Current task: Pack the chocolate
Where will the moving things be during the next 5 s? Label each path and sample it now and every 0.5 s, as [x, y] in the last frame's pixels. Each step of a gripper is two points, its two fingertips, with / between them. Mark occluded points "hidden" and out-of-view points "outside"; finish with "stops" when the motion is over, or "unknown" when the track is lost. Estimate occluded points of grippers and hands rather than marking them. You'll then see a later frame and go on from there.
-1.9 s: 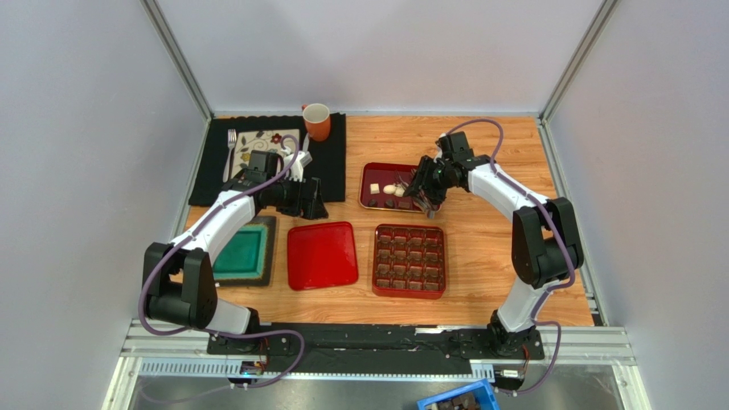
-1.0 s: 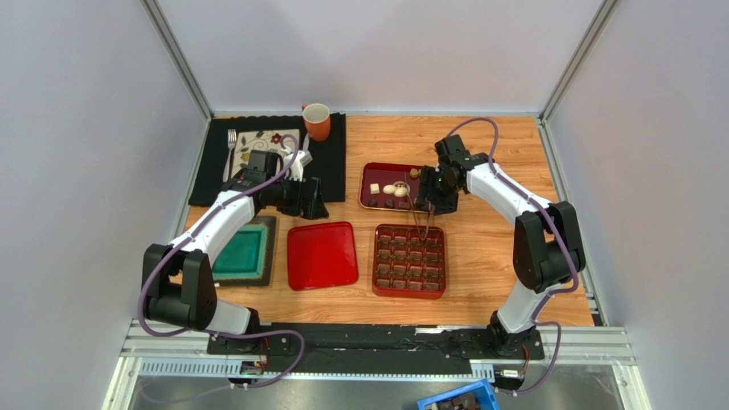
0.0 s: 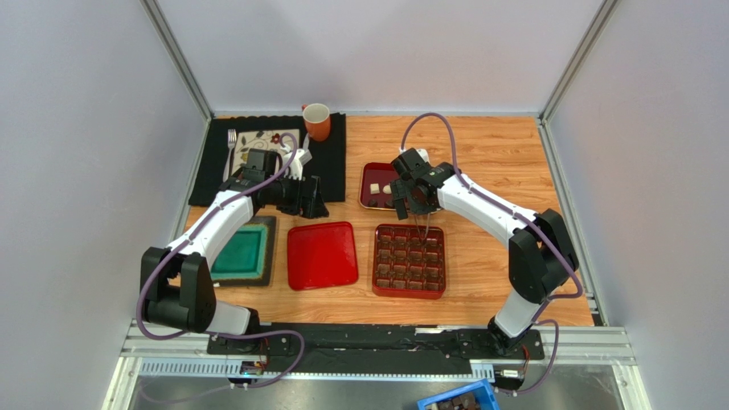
metal tongs: [420, 220] [420, 221] [420, 222] [420, 222] [419, 221] [419, 221] [419, 219] [424, 213] [426, 202] [429, 190] [431, 187]
robot's right gripper: [409, 214]/[440, 206] [406, 217]/[435, 208] [410, 220]/[435, 214] [412, 217]/[435, 212] [411, 211]/[434, 206] [413, 210]/[430, 207] [413, 208]/[427, 206] [416, 204]/[430, 205] [419, 197]/[433, 199] [424, 193]/[438, 196] [427, 187]/[441, 189]

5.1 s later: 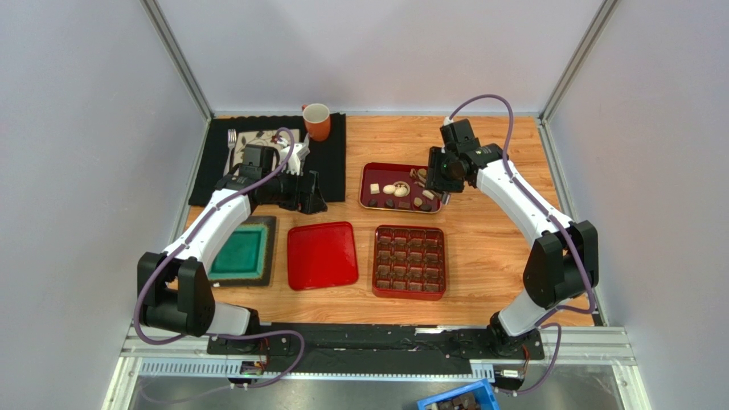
metal tongs: [432, 187] [434, 188] [434, 195] [434, 196] [435, 191] [430, 197] [431, 204] [432, 212] [434, 215] [434, 214] [427, 226]
round caramel chocolate: [418, 202] [418, 202] [418, 202] [418, 202] [418, 202] [418, 202] [418, 202] [418, 202] [419, 201] [416, 199] [405, 209]
round caramel chocolate: [424, 179] [424, 179] [424, 179] [424, 179] [419, 190] stops
robot's right gripper: [428, 187]/[442, 189] [432, 188]/[445, 189] [430, 192]/[441, 193] [431, 193]/[439, 194] [430, 190]/[438, 190] [427, 198]/[440, 200] [427, 202]/[439, 203] [427, 213]/[440, 214] [432, 215]/[441, 216] [432, 208]/[441, 208] [423, 226]/[432, 225]

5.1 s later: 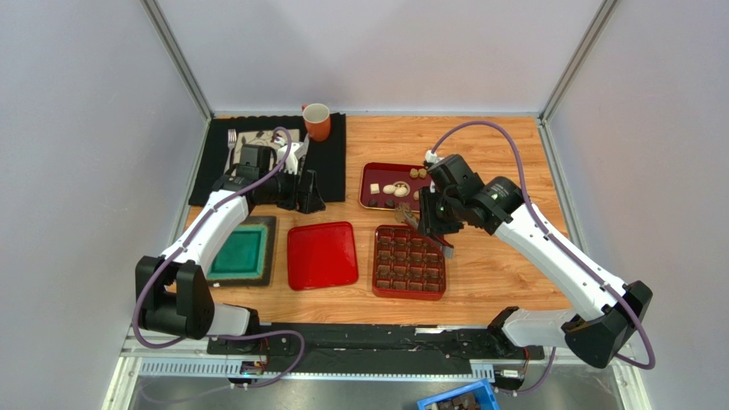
metal tongs: [425, 231] [416, 251] [414, 247] [426, 228] [430, 210] [425, 201] [425, 198] [429, 197] [430, 193] [423, 192] [417, 194]
round caramel chocolate: [401, 213] [390, 239] [384, 254] stops
round caramel chocolate: [417, 195] hidden hidden [417, 195] [417, 195] [416, 194] [414, 194] [406, 180] [391, 167] stops
robot's right gripper: [420, 232]/[429, 230] [409, 250]/[420, 249] [407, 248]/[420, 246] [417, 228]/[432, 227] [428, 206]/[441, 206] [425, 198]/[436, 199] [426, 198]/[436, 199] [428, 197]/[435, 197] [430, 192]/[441, 192] [417, 187]/[430, 188] [413, 192]/[427, 192]

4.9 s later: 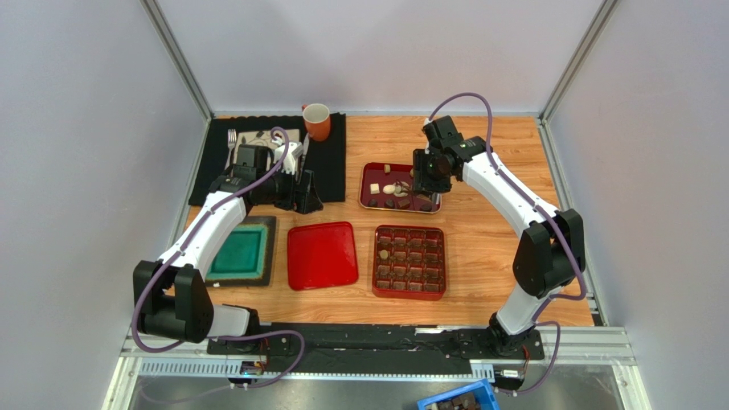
metal tongs: [418, 192] [414, 197] [419, 199] [418, 196] [417, 193] [417, 192] [417, 194] [420, 188] [417, 229] [415, 249] [409, 245]
oval white chocolate: [399, 191] [398, 190] [401, 189] [400, 188] [402, 186] [404, 183] [404, 184] [402, 173] [394, 211] [391, 235] [388, 238]
robot's right gripper: [414, 191]/[428, 192] [409, 195]/[422, 195] [417, 199]/[426, 198] [417, 197]/[431, 196] [414, 192]/[427, 191] [413, 191]/[423, 190] [414, 191]/[422, 190] [418, 186]/[425, 185] [415, 229]/[423, 228] [412, 250]/[420, 248] [406, 247]/[415, 245]

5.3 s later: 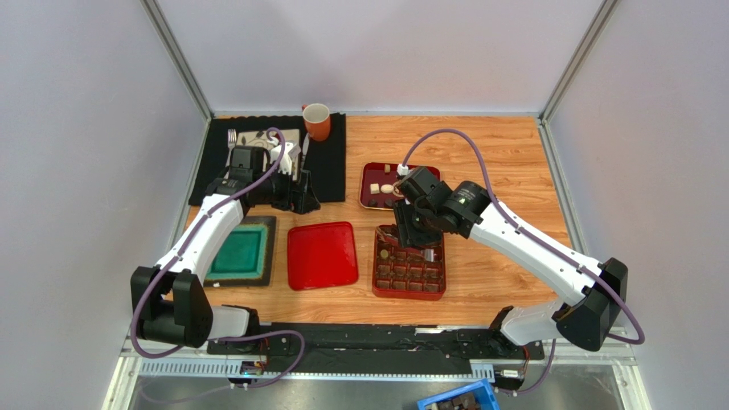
metal tongs: [407, 243] [403, 217] [403, 184] [400, 177] [398, 174] [398, 176] [407, 180] [425, 203] [436, 243] [435, 260] [434, 259]
round caramel chocolate: [387, 167] [387, 167] [387, 167] [387, 167] [387, 167] [388, 168] [392, 168] [403, 186] [409, 227] [406, 247] [402, 251]
robot's right gripper: [401, 244]/[415, 241] [400, 214]/[414, 211] [400, 183]/[413, 181] [393, 176]/[404, 175] [393, 174]/[404, 173] [394, 174]/[402, 173] [401, 174]/[408, 174] [424, 208]/[432, 207] [433, 246]/[440, 245] [430, 260]/[437, 259] [427, 265]/[438, 263]

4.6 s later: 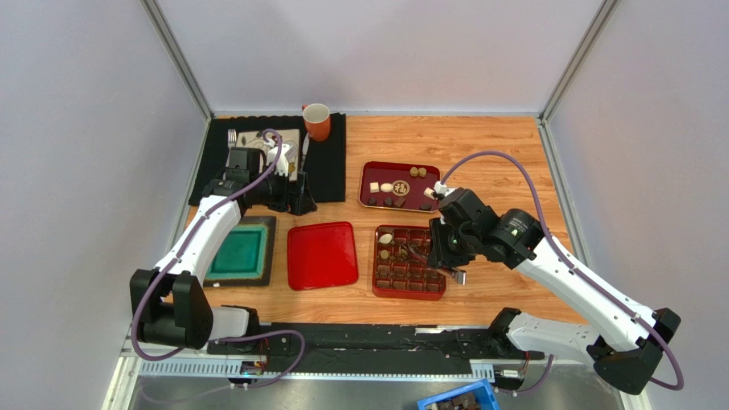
metal tongs: [434, 262] [434, 258] [431, 240] [434, 198] [436, 180] [434, 173] [432, 175] [433, 181] stops
robot's right gripper: [429, 263]/[437, 262] [426, 265]/[439, 263] [425, 238]/[438, 236] [430, 195]/[442, 195] [431, 172]/[441, 173] [432, 170]/[443, 171] [430, 172]/[441, 173] [432, 185]/[443, 186] [432, 184]/[443, 185] [433, 181]/[440, 182] [433, 179]/[442, 179]

